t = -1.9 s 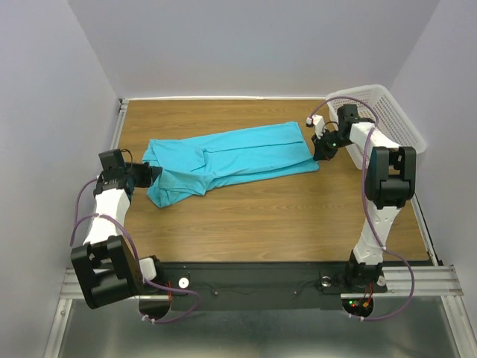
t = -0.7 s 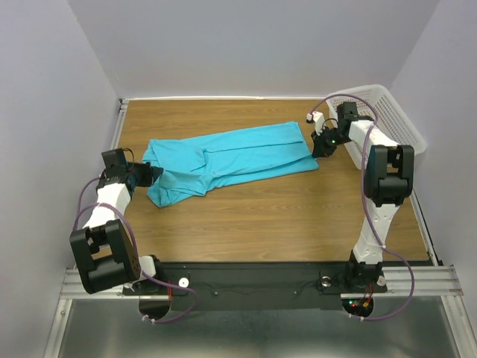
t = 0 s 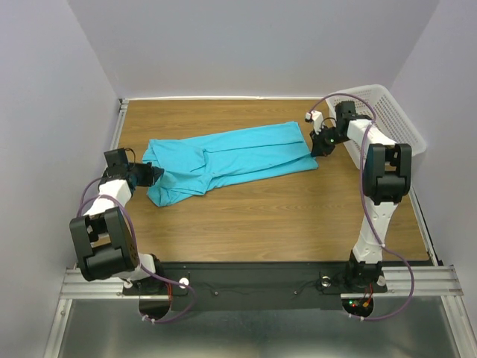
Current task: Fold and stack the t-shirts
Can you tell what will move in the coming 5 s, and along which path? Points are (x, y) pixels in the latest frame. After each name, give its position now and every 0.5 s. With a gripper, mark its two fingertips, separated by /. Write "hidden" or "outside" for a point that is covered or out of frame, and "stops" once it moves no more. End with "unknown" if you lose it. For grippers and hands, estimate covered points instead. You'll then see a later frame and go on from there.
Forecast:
left gripper: (164, 172)/(164, 169) (158, 163)/(161, 158) (152, 154)/(157, 146) (147, 149)/(155, 138) (148, 157)/(157, 145) (153, 166)/(161, 154) (159, 178)/(166, 167) (166, 194)/(173, 183) (169, 202)/(176, 191) stops
right gripper: (311, 154)/(313, 157) (299, 157)/(303, 158) (287, 159)/(292, 160) (276, 161)/(281, 162) (263, 167)/(267, 168) (260, 167)/(264, 169) (260, 163)/(264, 165) (273, 159)/(279, 160) (293, 160)/(302, 162) (299, 164)/(308, 166) (304, 167)/(312, 168)

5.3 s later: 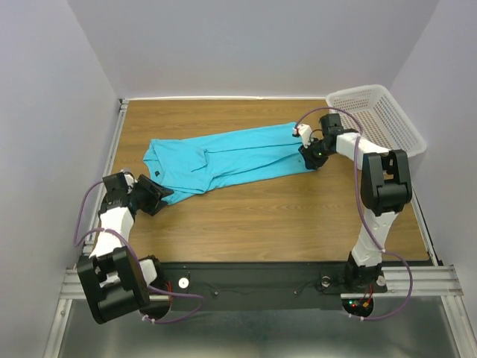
left gripper: (168, 203)/(174, 192) (182, 199)/(188, 189) (196, 195)/(203, 185) (202, 191)/(207, 184) (203, 187)/(205, 183) (200, 177)/(202, 175) (196, 167)/(198, 165) (193, 159)/(195, 157) (178, 171)/(184, 167) (167, 181)/(178, 178) (175, 184)/(187, 183)

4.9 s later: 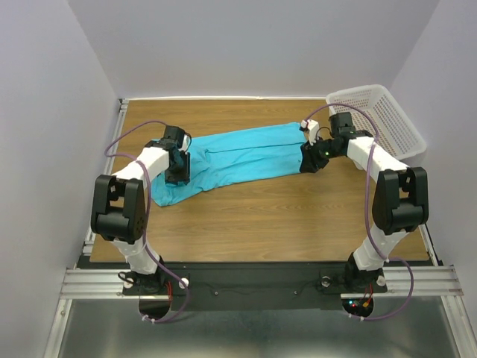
left gripper: (174, 185)/(187, 184) (176, 179)/(185, 179) (177, 168)/(182, 168) (176, 165)/(180, 164) (180, 156)/(184, 156) (175, 158)/(180, 154) (165, 167)/(171, 158) (160, 174)/(167, 162) (162, 177)/(168, 166) (163, 178)/(169, 167) (165, 181)/(171, 170)
right gripper: (300, 172)/(314, 173) (300, 172)/(314, 173) (301, 171)/(315, 172) (301, 171)/(315, 172) (301, 171)/(315, 172) (278, 166)/(292, 167) (239, 159)/(253, 158) (211, 156)/(225, 154) (198, 160)/(210, 160) stops

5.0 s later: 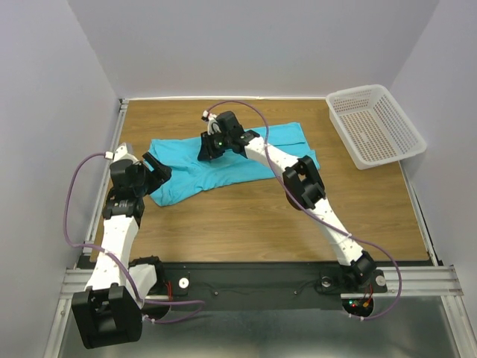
left gripper: (165, 181)/(171, 170) (166, 184)/(174, 173) (167, 187)/(176, 177) (165, 198)/(174, 189) (165, 197)/(169, 192) (162, 197)/(164, 193) (162, 197)/(164, 194) (161, 191)/(164, 187) (159, 174)/(165, 165) (165, 169)/(174, 163) (167, 164)/(175, 159)
right gripper: (198, 160)/(209, 160) (200, 158)/(208, 159) (200, 149)/(207, 151) (200, 151)/(207, 152) (202, 150)/(208, 151) (208, 150)/(214, 152) (211, 152)/(216, 153) (212, 149)/(219, 151) (219, 148)/(233, 151) (240, 166)/(258, 168) (242, 169)/(260, 170)

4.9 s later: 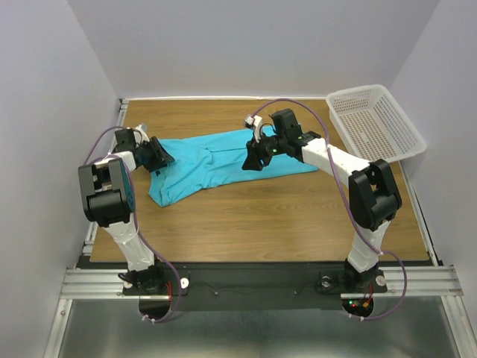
left gripper: (166, 166)/(175, 160) (169, 161)/(176, 156) (173, 158)/(175, 155) (171, 154)/(173, 151) (161, 149)/(165, 144) (184, 146)/(190, 140) (195, 158)/(203, 152) (183, 179)/(190, 170) (170, 199)/(178, 189) (165, 204)/(170, 197) (164, 200)/(167, 196)
right gripper: (242, 169)/(260, 170) (242, 168)/(260, 170) (243, 168)/(261, 169) (244, 167)/(262, 169) (244, 167)/(262, 169) (248, 163)/(265, 166) (264, 159)/(277, 164) (285, 156)/(292, 164) (305, 153)/(307, 164) (312, 155)/(312, 166) (315, 163)/(314, 168)

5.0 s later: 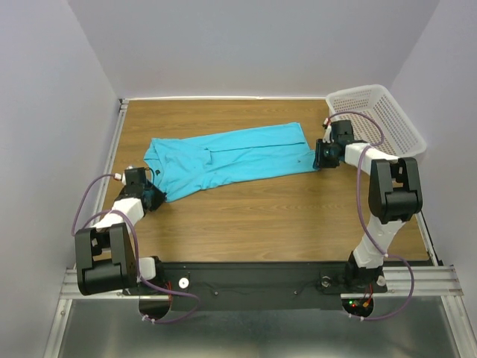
turquoise t-shirt: (227, 159) (230, 165) (234, 170) stops
left gripper: (164, 200)/(167, 196) (156, 198)/(159, 194) (158, 196)/(160, 192) (151, 180)/(160, 170) (155, 161)/(163, 154) (155, 148)/(163, 143) (158, 144)/(166, 139) (161, 144)/(167, 140) (160, 148)/(166, 143) (156, 163)/(164, 159) (154, 175)/(162, 170)
right gripper: (315, 163)/(314, 168) (321, 172)/(320, 176) (326, 186)/(326, 191) (318, 168)/(325, 176) (305, 160)/(319, 164) (303, 155)/(317, 158) (303, 157)/(317, 160) (302, 157)/(317, 160) (301, 158)/(316, 161) (261, 159)/(277, 160) (213, 166)/(228, 163)

